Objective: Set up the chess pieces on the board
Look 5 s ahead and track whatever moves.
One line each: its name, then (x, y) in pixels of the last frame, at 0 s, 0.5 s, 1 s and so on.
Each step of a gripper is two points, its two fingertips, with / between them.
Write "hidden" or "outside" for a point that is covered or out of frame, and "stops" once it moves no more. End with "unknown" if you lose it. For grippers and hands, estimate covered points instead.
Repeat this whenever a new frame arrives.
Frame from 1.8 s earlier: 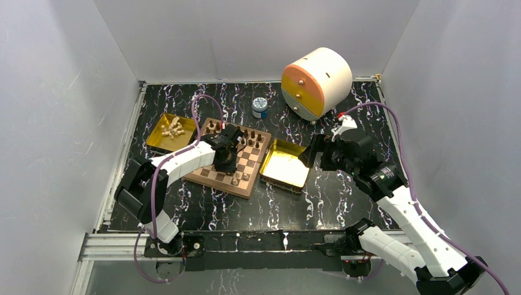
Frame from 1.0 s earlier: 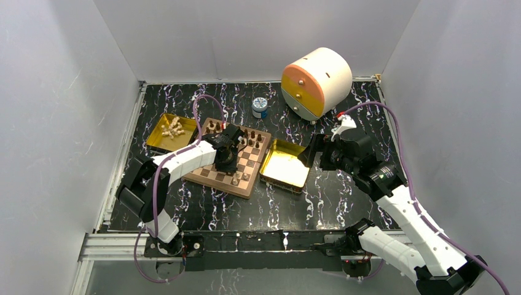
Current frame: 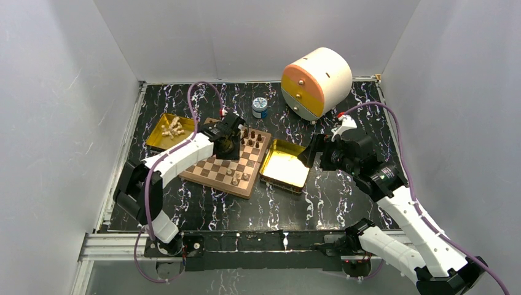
robot's left gripper: (227, 157)/(234, 158) (185, 131)/(191, 129) (170, 132)/(174, 130) (168, 131)/(172, 130) (168, 133)/(172, 132) (169, 135)/(172, 134) (170, 136)/(172, 135) (168, 127)/(170, 126) (190, 128)/(193, 128) (206, 147)/(209, 147) (215, 161)/(218, 161)

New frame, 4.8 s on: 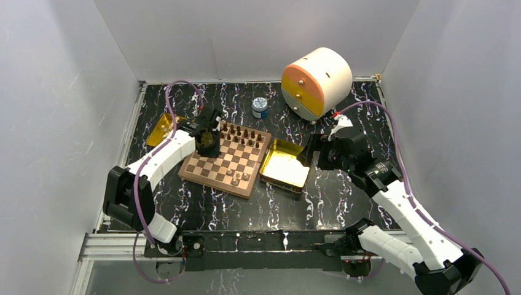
robot's left gripper: (213, 156)/(216, 156) (220, 164)/(223, 164) (224, 166)/(226, 166) (225, 167)/(227, 167) (223, 167)/(226, 167) (222, 167)/(225, 167) (222, 168)/(225, 169) (221, 169)/(225, 169) (220, 162)/(226, 163) (216, 146)/(222, 147) (174, 128)/(180, 126)

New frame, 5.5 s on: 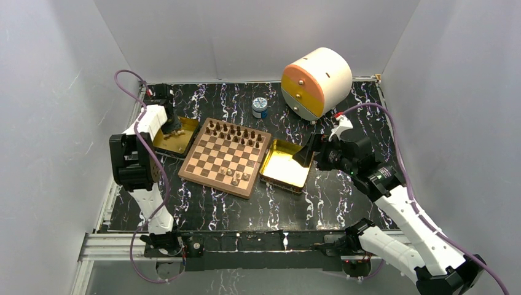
robot's left gripper: (170, 133)/(175, 131) (172, 134)/(177, 132) (173, 133)/(176, 131) (172, 131)/(174, 130) (171, 130)/(173, 129) (194, 139)/(196, 139) (206, 149)/(208, 149) (211, 161)/(214, 161) (214, 163)/(216, 163) stops

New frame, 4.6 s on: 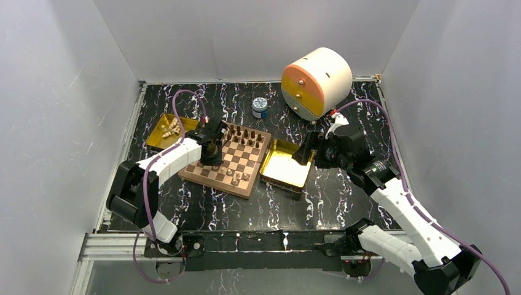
robot's left gripper: (213, 164)/(216, 164) (213, 166)/(216, 166) (213, 166)/(216, 166) (213, 166)/(217, 166) (212, 166)/(216, 166) (213, 164)/(216, 164) (213, 165)/(217, 165) (214, 165)/(217, 166) (213, 166)/(218, 167) (213, 158)/(218, 158) (206, 135)/(211, 135)

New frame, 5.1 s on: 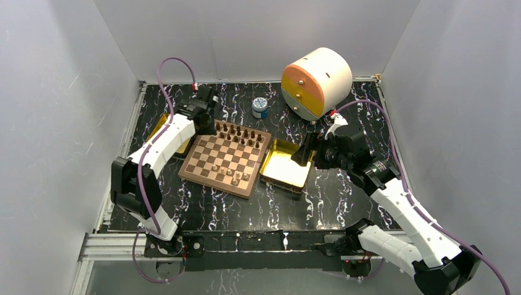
robot's left gripper: (202, 133)/(207, 132) (185, 125)/(190, 125) (209, 150)/(217, 151) (216, 155)/(225, 156) (219, 162)/(229, 164) (218, 163)/(228, 165) (217, 164)/(227, 167) (218, 165)/(228, 167) (216, 159)/(226, 162) (191, 132)/(198, 132) (168, 126)/(172, 125)

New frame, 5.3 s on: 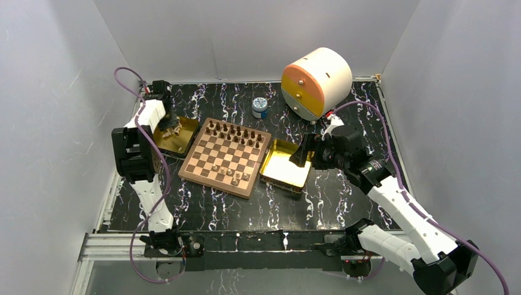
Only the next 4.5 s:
tall light wooden chess piece: (175, 123) (175, 123) (175, 123) (174, 121) (182, 120) (194, 123) (216, 130) (222, 133) stops
robot's left gripper: (167, 131)/(172, 129) (168, 130)/(172, 129) (168, 129)/(170, 128) (166, 122)/(168, 121) (172, 120)/(174, 119) (188, 120)/(191, 119) (211, 130)/(213, 129) (217, 132)/(219, 131) stops
robot's right gripper: (290, 158)/(310, 159) (290, 158)/(310, 159) (291, 157)/(311, 159) (291, 157)/(311, 158) (287, 156)/(306, 159) (276, 149)/(291, 154) (255, 130)/(261, 133) (228, 131)/(236, 133) (224, 131)/(231, 133) (225, 133)/(230, 134)

